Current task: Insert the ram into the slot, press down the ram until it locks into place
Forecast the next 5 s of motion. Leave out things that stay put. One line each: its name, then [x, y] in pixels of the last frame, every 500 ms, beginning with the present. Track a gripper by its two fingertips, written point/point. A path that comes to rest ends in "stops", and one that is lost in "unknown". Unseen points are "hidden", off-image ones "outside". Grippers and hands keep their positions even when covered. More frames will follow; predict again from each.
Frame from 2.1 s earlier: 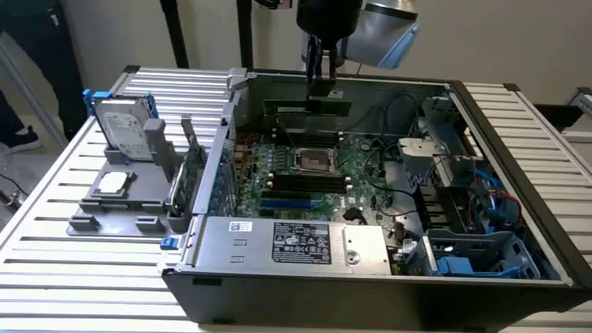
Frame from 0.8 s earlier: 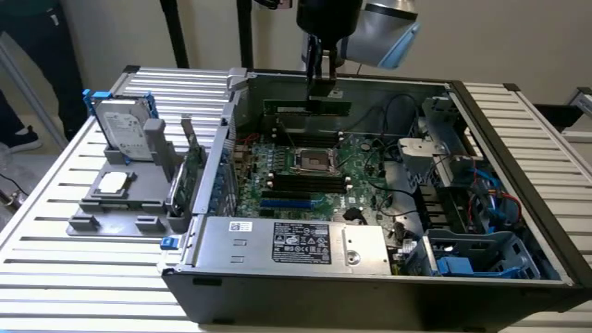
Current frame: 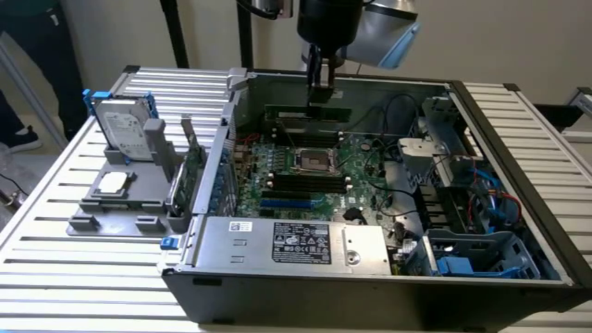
RAM stick: [308, 114] [312, 119] [314, 126] [314, 133] [314, 141] [314, 146] [314, 152] [313, 156] [313, 159] [313, 163] [312, 167]
black robot gripper: [314, 111]/[314, 107] [318, 116]/[318, 113] [321, 123]/[321, 119] [321, 131]/[321, 127] [321, 138]/[321, 134] [320, 144]/[320, 140] [320, 149]/[320, 145] [320, 153]/[320, 149] [319, 156]/[319, 153] [319, 160]/[319, 157] [318, 165]/[318, 161]

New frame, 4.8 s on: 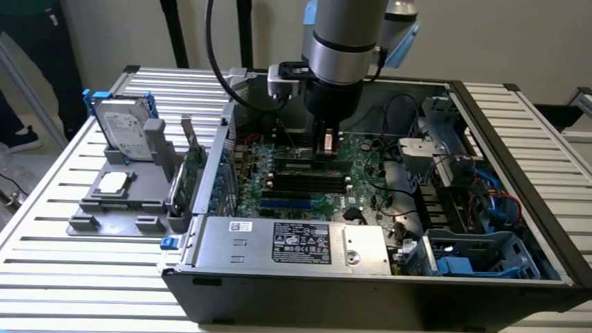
RAM stick: [313, 166] [312, 170] [311, 172] [311, 173] [311, 175] stops
black robot gripper: [318, 163]/[318, 159] [317, 167]/[317, 163] [316, 170]/[316, 167] [316, 172]/[316, 168] [316, 173]/[316, 169] stops

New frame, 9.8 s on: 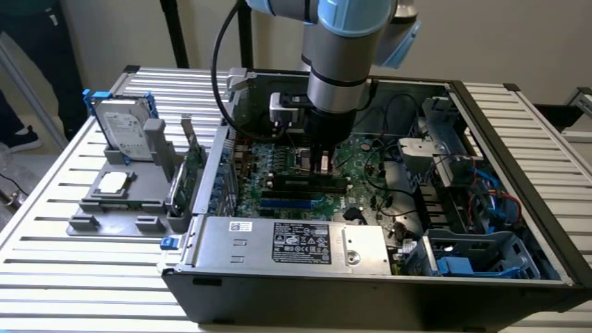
black robot gripper: [314, 181]/[314, 178] [314, 181]/[315, 173] [316, 177]/[316, 167] [316, 173]/[316, 164] [316, 173]/[316, 164] [316, 173]/[316, 164] [316, 173]/[316, 164] [315, 172]/[315, 167] [313, 174]/[313, 171] stops

